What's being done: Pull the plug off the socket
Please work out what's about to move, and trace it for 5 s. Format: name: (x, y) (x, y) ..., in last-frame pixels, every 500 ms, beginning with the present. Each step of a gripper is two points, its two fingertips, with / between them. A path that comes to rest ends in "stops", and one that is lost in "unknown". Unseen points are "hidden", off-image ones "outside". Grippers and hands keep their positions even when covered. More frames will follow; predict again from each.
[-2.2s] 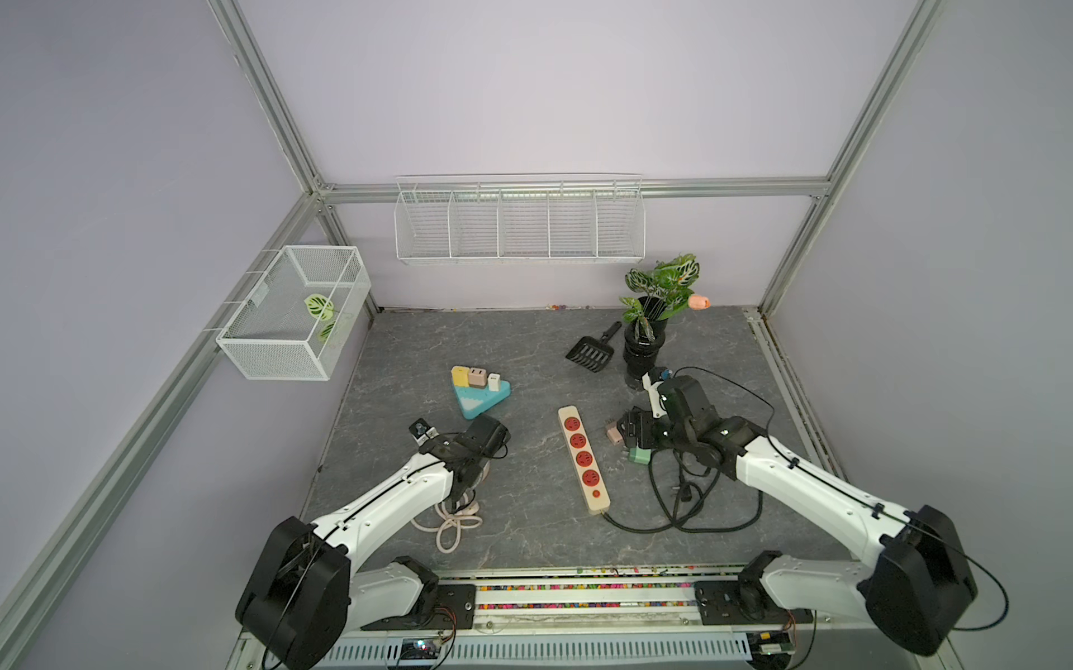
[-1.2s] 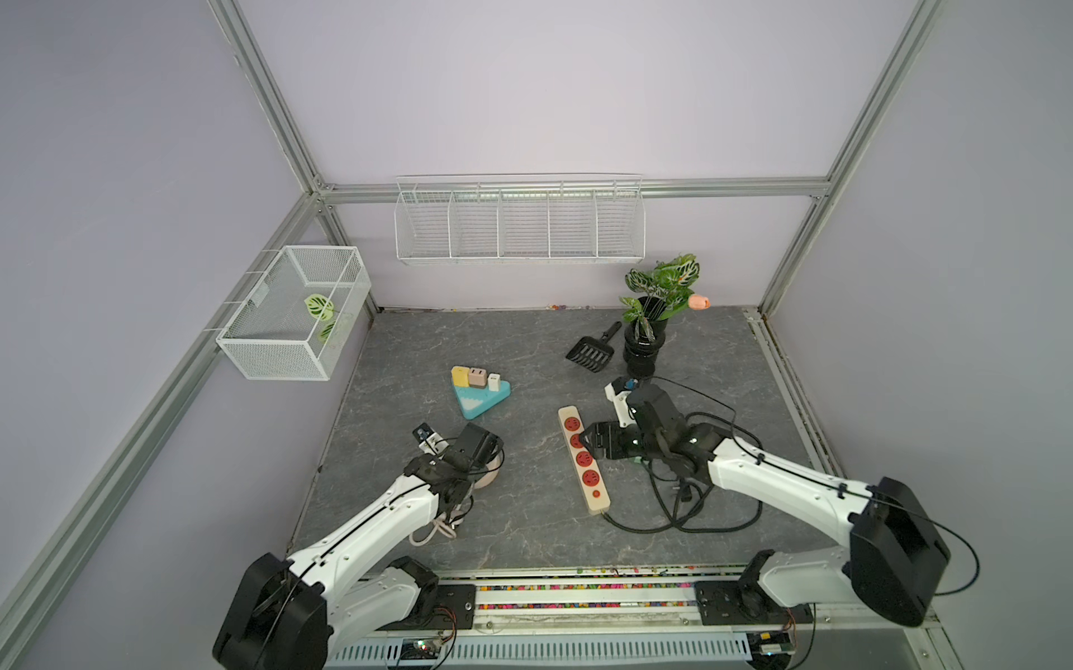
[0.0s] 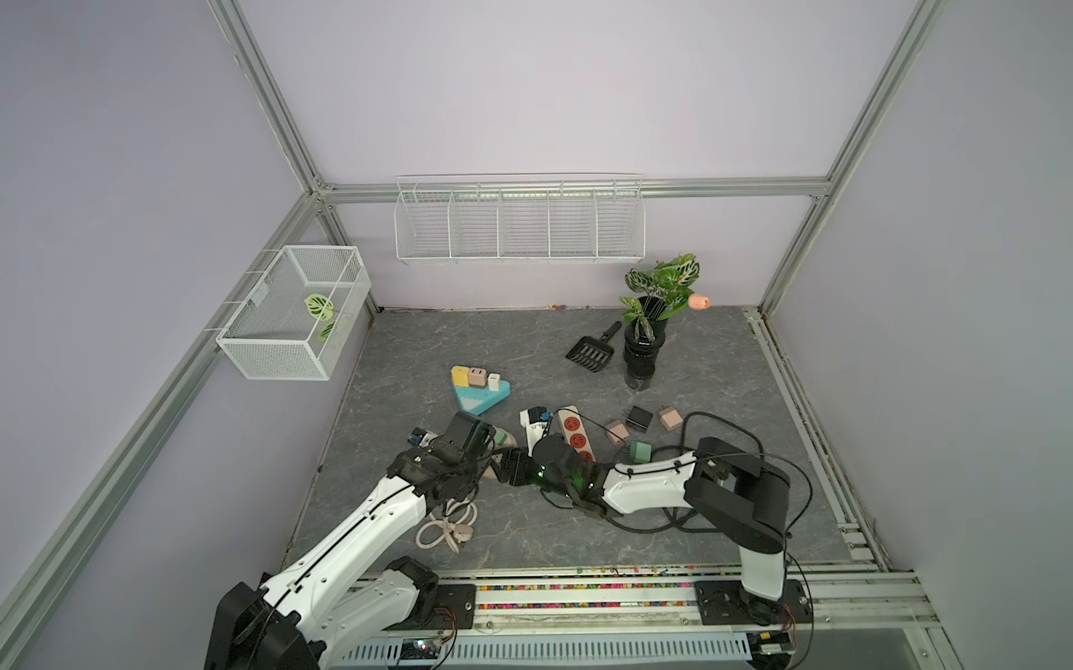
robot's left gripper: (472, 469)/(479, 458) (479, 465)/(485, 455) (467, 453)/(474, 442) (466, 458)/(473, 448) (442, 446)/(448, 435) (444, 442)/(452, 434) (446, 449)/(453, 440) (436, 461)/(454, 436) (452, 437)/(468, 420) (476, 451)/(481, 428) (484, 448)/(488, 429)
robot's right gripper: (486, 455)/(509, 454) (489, 445)/(498, 446) (483, 435)/(493, 437) (483, 440)/(494, 442) (502, 447)/(513, 448) (500, 450)/(511, 450) (499, 451)/(510, 452) (498, 452)/(509, 453) (496, 458)/(506, 459) stops

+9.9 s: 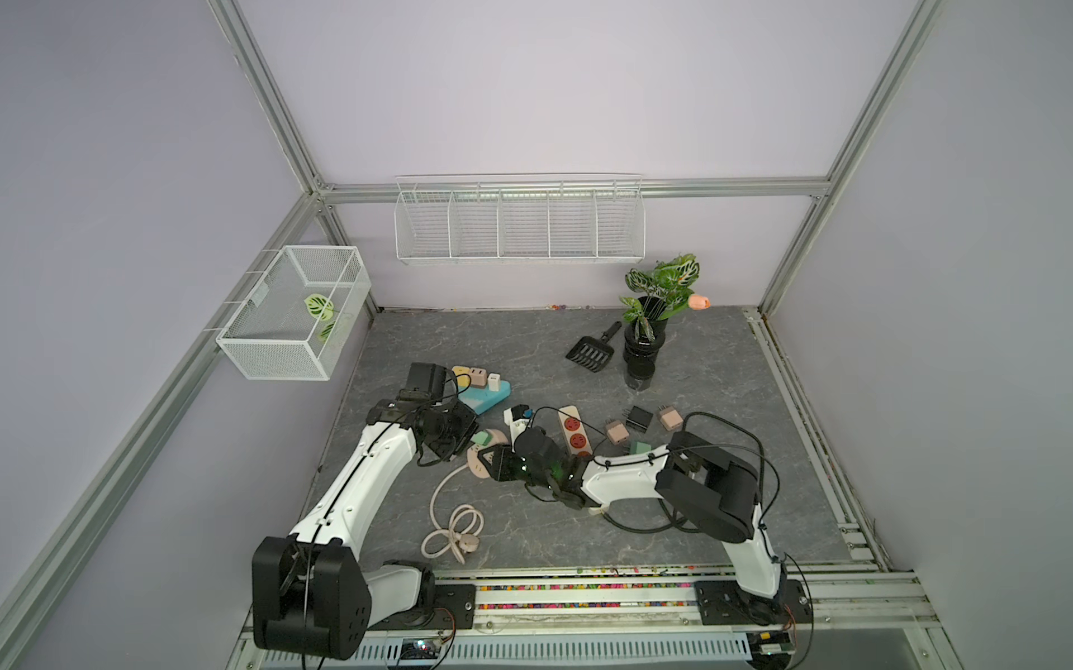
round pink socket: (488, 454) (481, 457) (480, 456) (488, 459) (500, 460) (503, 460) stops
green plug: (480, 437) (474, 442) (474, 441) (465, 432) (450, 421) (454, 429) hidden (426, 412) (429, 420) hidden hidden
robot's left gripper: (473, 437)/(479, 427) (465, 441)/(472, 431) (468, 448)/(474, 437) (470, 449)/(476, 439) (442, 422)/(448, 412) (448, 428)/(455, 419) (426, 418)/(432, 408) (423, 413)/(426, 403) (415, 435)/(426, 406) (447, 408)/(459, 391) (461, 412)/(471, 398)
robot's right gripper: (481, 455)/(492, 455) (475, 459)/(485, 459) (478, 464)/(488, 464) (481, 463)/(491, 464) (492, 460)/(502, 461) (496, 458)/(518, 461) (512, 458)/(542, 458) (525, 453)/(557, 442) (547, 446)/(581, 436) stops

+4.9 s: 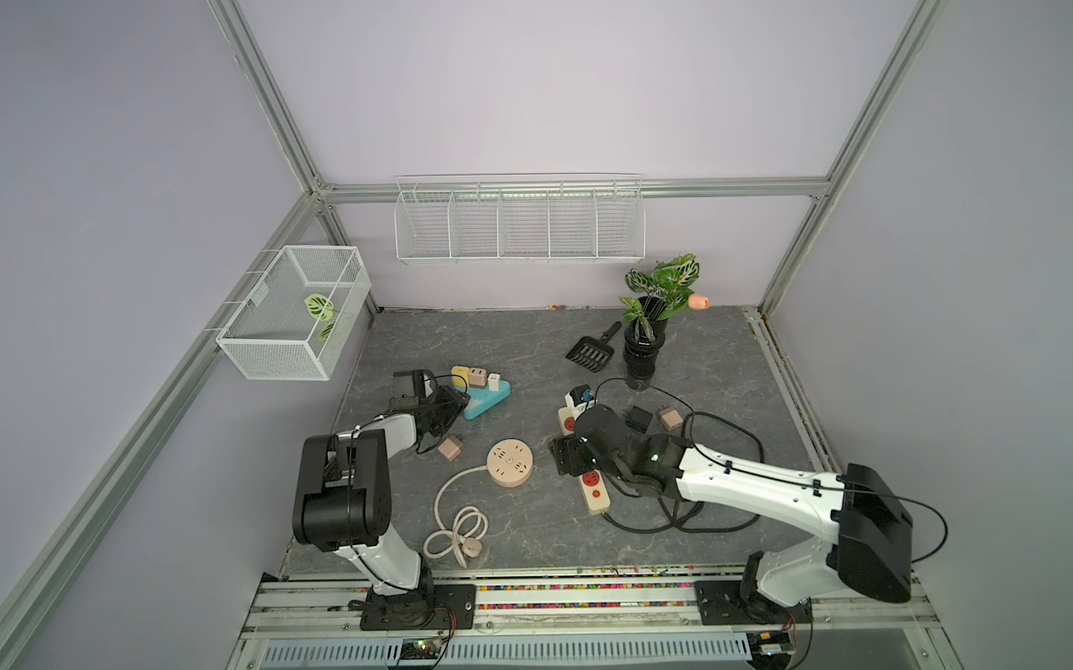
teal triangular socket: (480, 395) (481, 394) (489, 394) (507, 400) (516, 403) (521, 404) stops
white plug: (493, 382) (494, 381) (504, 382) (524, 390) hidden hidden hidden (543, 397) (544, 398) (545, 399) hidden
pinkish-brown plug: (478, 377) (479, 375) (488, 374) (508, 382) (520, 385) (526, 387) stops
yellow plug: (461, 377) (462, 374) (472, 371) (493, 376) (506, 377) (511, 377) (513, 376) stops
robot's left gripper: (459, 411)/(469, 397) (465, 407)/(473, 395) (471, 403)/(476, 394) (489, 410)/(493, 401) (501, 408)/(506, 401) stops
robot's right gripper: (549, 445)/(583, 434) (552, 447)/(585, 436) (554, 443)/(587, 432) (548, 418)/(577, 404) (544, 408)/(565, 397) (530, 398)/(549, 388) (535, 402)/(543, 398) (538, 399)/(546, 397) (537, 402)/(545, 397) (536, 395)/(545, 391) (558, 390)/(568, 386)

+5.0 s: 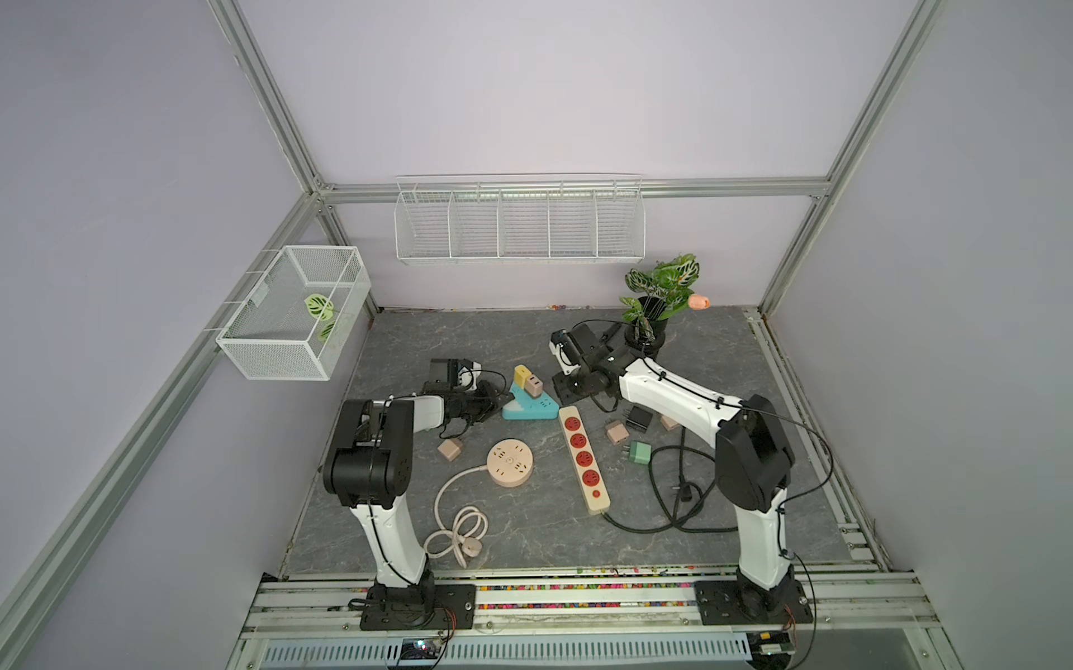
robot's right gripper: (558, 390)/(568, 386) (572, 383)/(582, 381) (572, 386)/(588, 382) (560, 381)/(574, 379) (530, 375)/(547, 369) (524, 386)/(541, 377) stops

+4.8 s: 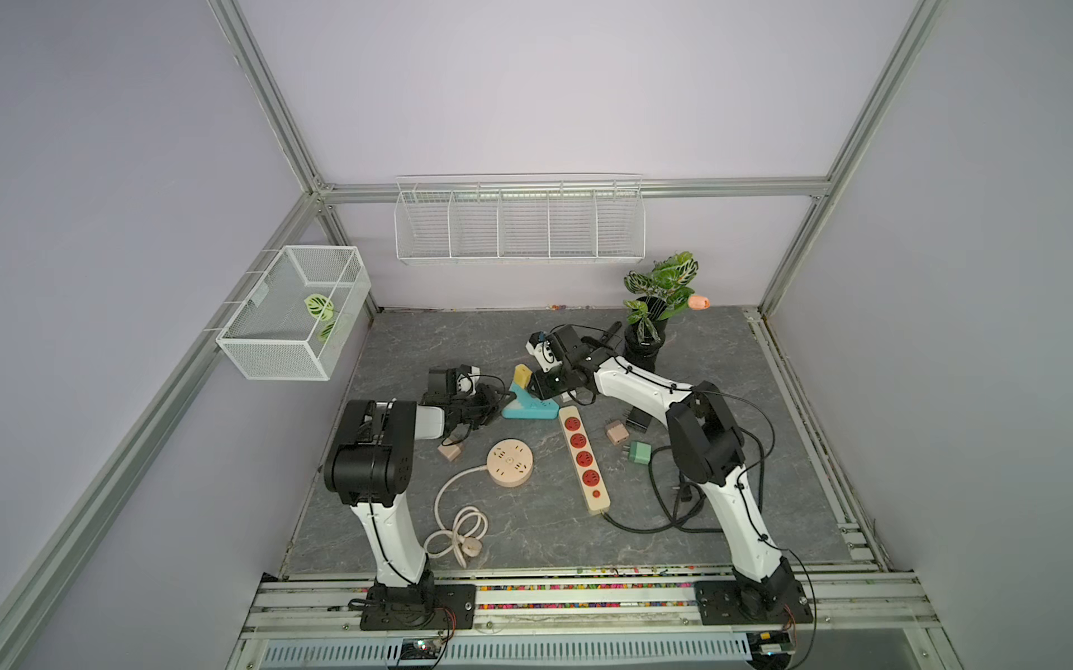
pinkish-brown plug: hidden (525, 360) hidden hidden hidden (552, 375) (552, 375) hidden hidden hidden hidden
robot's right gripper: (528, 389)/(537, 385) (521, 367)/(530, 361) (541, 365)/(552, 362) (543, 366)/(553, 365) (543, 366)/(562, 365) (530, 354)/(550, 350) (513, 373)/(532, 365) (515, 380)/(531, 373) stops

